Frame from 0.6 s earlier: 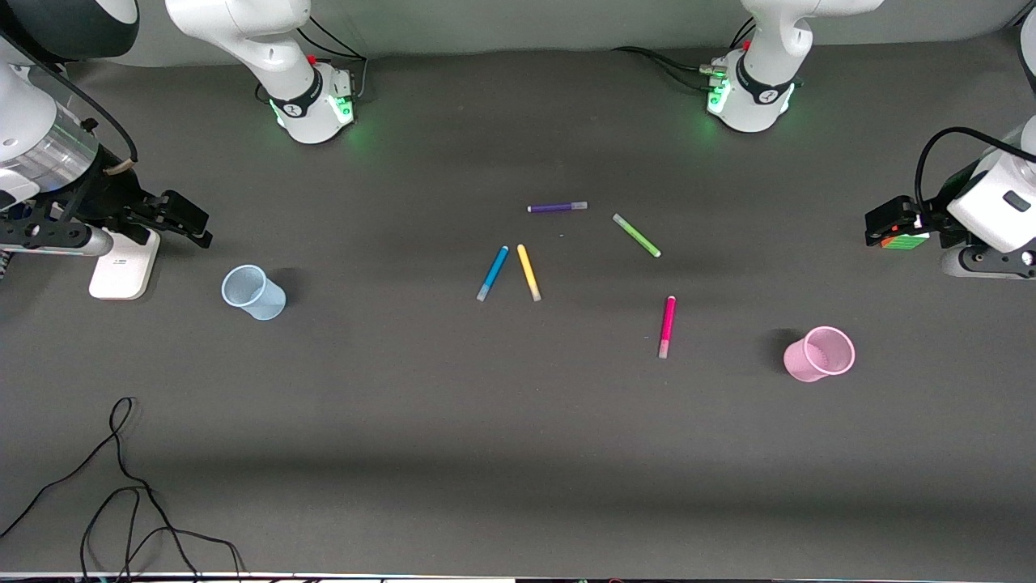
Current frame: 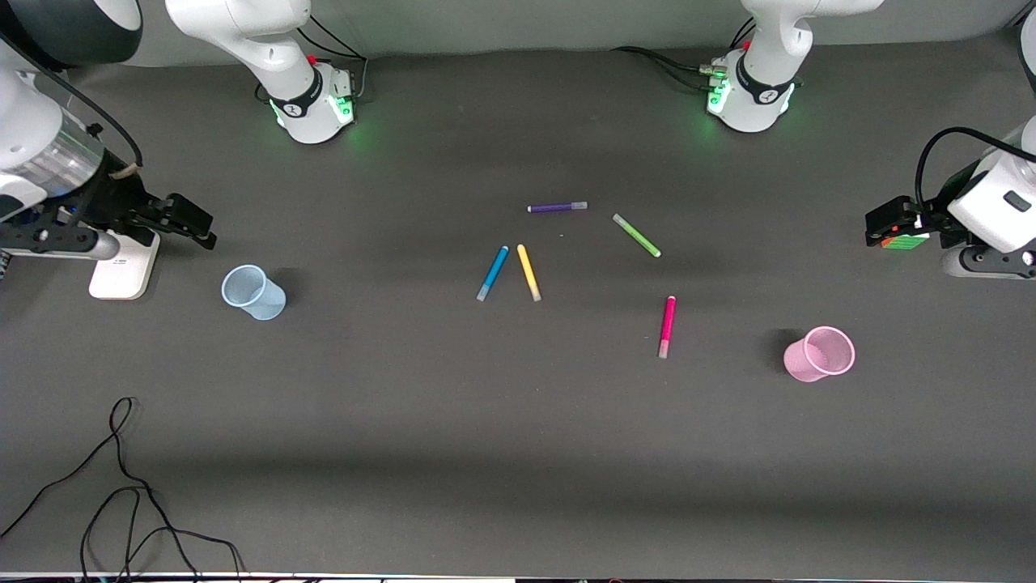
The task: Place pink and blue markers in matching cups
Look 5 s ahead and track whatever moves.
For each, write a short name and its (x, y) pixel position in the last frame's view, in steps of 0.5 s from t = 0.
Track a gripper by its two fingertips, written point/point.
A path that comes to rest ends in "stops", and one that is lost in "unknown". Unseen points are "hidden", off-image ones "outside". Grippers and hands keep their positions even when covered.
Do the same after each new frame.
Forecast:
blue marker: (492, 274) (492, 274) (492, 274) (492, 274) (492, 274) (492, 274) (494, 274) (455, 282) (341, 286) (238, 297) (222, 297)
pink marker: (667, 327) (667, 327) (667, 327) (667, 327) (667, 327) (667, 327) (667, 327) (667, 327) (667, 327) (671, 329) (726, 331)
robot's left gripper: (870, 240)/(939, 242) (870, 240)/(939, 242) (856, 238)/(924, 242) (761, 225)/(826, 231) (695, 263)/(750, 273) (659, 297)/(705, 305) (649, 301)/(690, 310) (651, 300)/(688, 310) (660, 305)/(676, 309) (664, 309)/(672, 310) (707, 311)/(717, 311)
robot's right gripper: (155, 241)/(212, 244) (258, 275)/(305, 277) (372, 275)/(414, 282) (432, 291)/(471, 305) (457, 290)/(492, 306) (472, 288)/(493, 298) (480, 292)/(486, 295) (445, 300)/(452, 303) (311, 302)/(320, 303) (214, 311)/(223, 310) (207, 309)/(216, 308)

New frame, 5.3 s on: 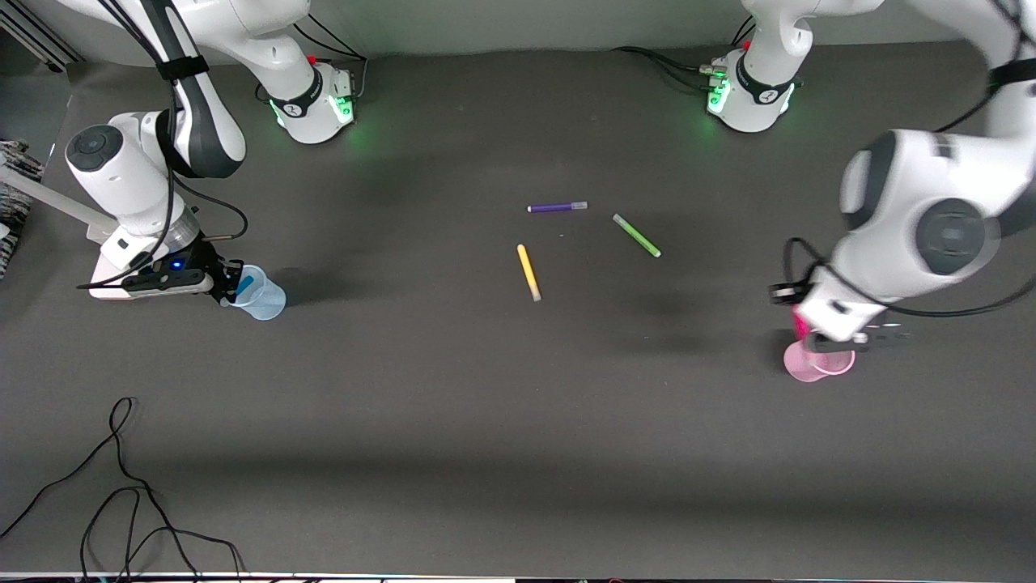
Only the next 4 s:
pink marker: (800, 319) (862, 307) (838, 311) (827, 324) (825, 335) (823, 346) stops
robot's left gripper: (787, 300)/(797, 299) (854, 281)/(864, 280) (830, 287)/(840, 287) (820, 299)/(829, 299) (814, 309)/(840, 307) (847, 312)/(902, 307) (882, 277)/(945, 272) (872, 244)/(939, 241) (876, 240)/(944, 237)
robot's right gripper: (223, 301)/(231, 300) (216, 298)/(243, 295) (195, 298)/(243, 293) (171, 290)/(223, 283) (100, 265)/(166, 258) (103, 266)/(167, 260) (102, 260)/(163, 255) (91, 258)/(151, 256) (95, 251)/(156, 248)

